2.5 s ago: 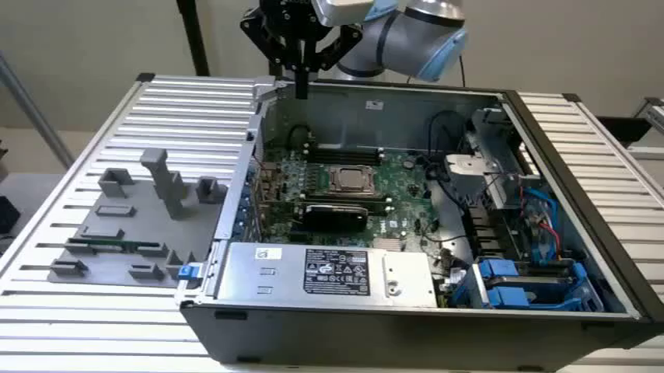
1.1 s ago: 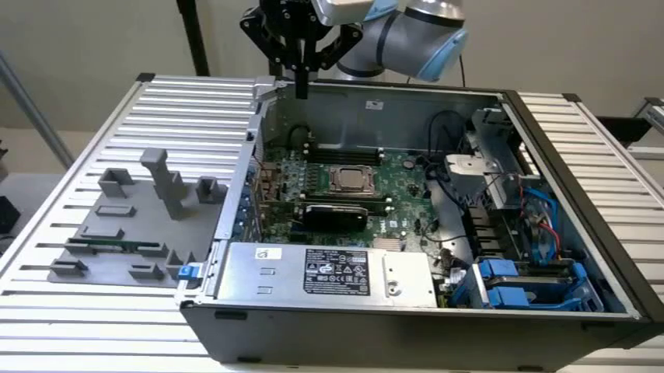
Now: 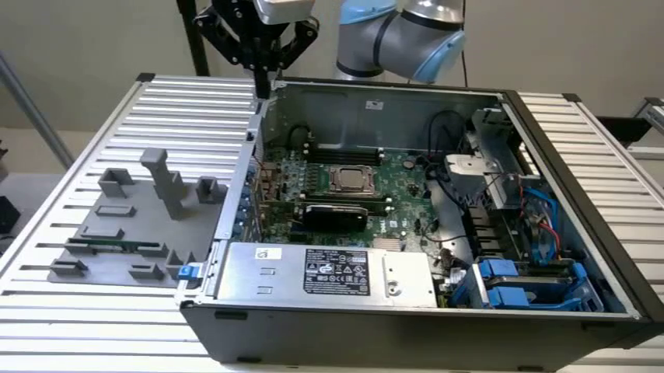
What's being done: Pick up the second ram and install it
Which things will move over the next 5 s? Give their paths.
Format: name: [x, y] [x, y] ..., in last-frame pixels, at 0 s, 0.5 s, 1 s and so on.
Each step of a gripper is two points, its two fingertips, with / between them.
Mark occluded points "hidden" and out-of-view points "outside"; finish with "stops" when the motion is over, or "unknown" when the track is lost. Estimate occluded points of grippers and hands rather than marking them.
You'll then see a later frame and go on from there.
gripper: [268, 94]/[268, 94] [249, 94]/[249, 94] [230, 95]/[230, 95] [210, 98]/[210, 98] [191, 103]/[191, 103] [175, 109]/[175, 109] [157, 115]/[157, 115] [138, 122]/[138, 122] [121, 128]/[121, 128] [103, 135]/[103, 135] [86, 141]/[86, 141]

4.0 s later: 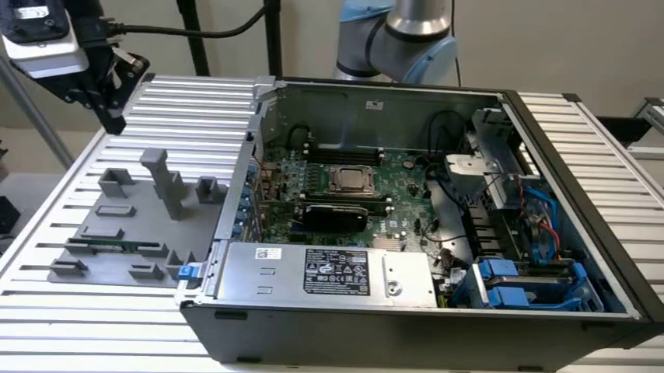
gripper: [121, 128]/[121, 128] [103, 135]/[103, 135] [86, 141]/[86, 141] [75, 147]/[75, 147] [76, 153]/[76, 153] [76, 153]/[76, 153] [76, 153]/[76, 153] [76, 153]/[76, 153] [77, 155]/[77, 155] stops

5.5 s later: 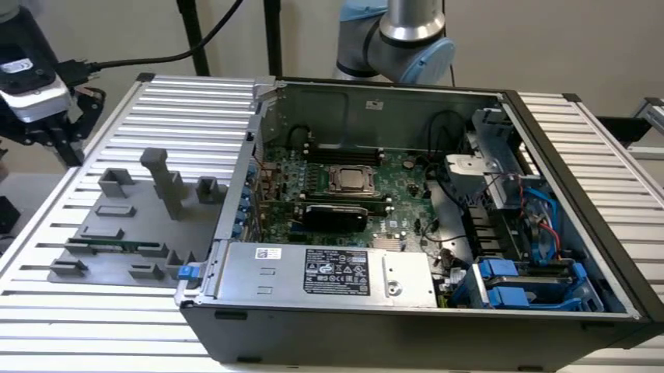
gripper: [78, 161]/[78, 161] [79, 163]/[79, 163] [79, 165]/[79, 165] [80, 167]/[80, 167] [80, 169]/[80, 169] [81, 171]/[81, 171] [83, 173]/[83, 173] [84, 175]/[84, 175] [86, 177]/[86, 177] stops

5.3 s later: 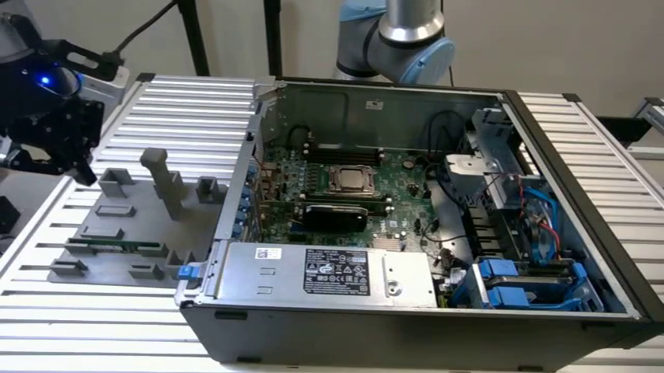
gripper: [88, 181]/[88, 181] [88, 182]/[88, 182] [90, 185]/[90, 185] [94, 190]/[94, 190] [98, 195]/[98, 195] [112, 173]/[80, 221] [115, 180]/[84, 227] [116, 185]/[87, 234] [117, 192]/[89, 240] [118, 199]/[90, 248] [120, 204]/[92, 253]

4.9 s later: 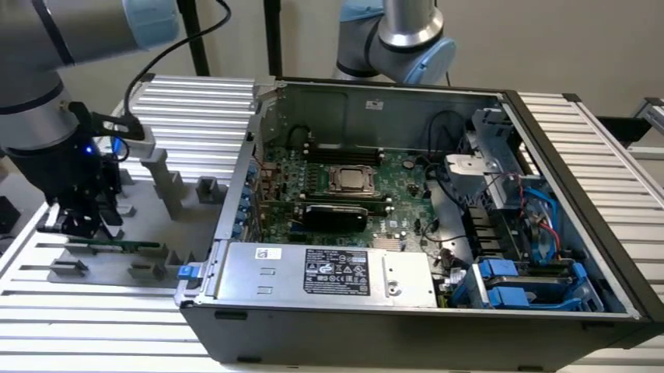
gripper: [119, 203]/[92, 252] [122, 207]/[95, 256] [124, 211]/[97, 260] [126, 214]/[101, 263] [129, 216]/[104, 264] [130, 217]/[105, 265] [130, 219]/[105, 266] [121, 247]/[121, 247] stops

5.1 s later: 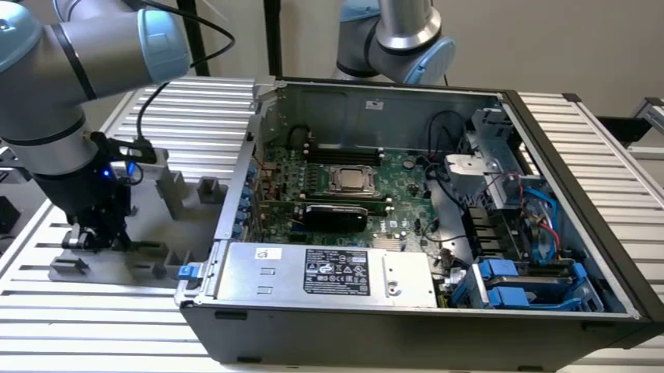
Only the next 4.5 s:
green RAM stick: [114, 245] [113, 246] [113, 247] [113, 247] [112, 248] [112, 248] [111, 247] [110, 245] [109, 243] [104, 236]

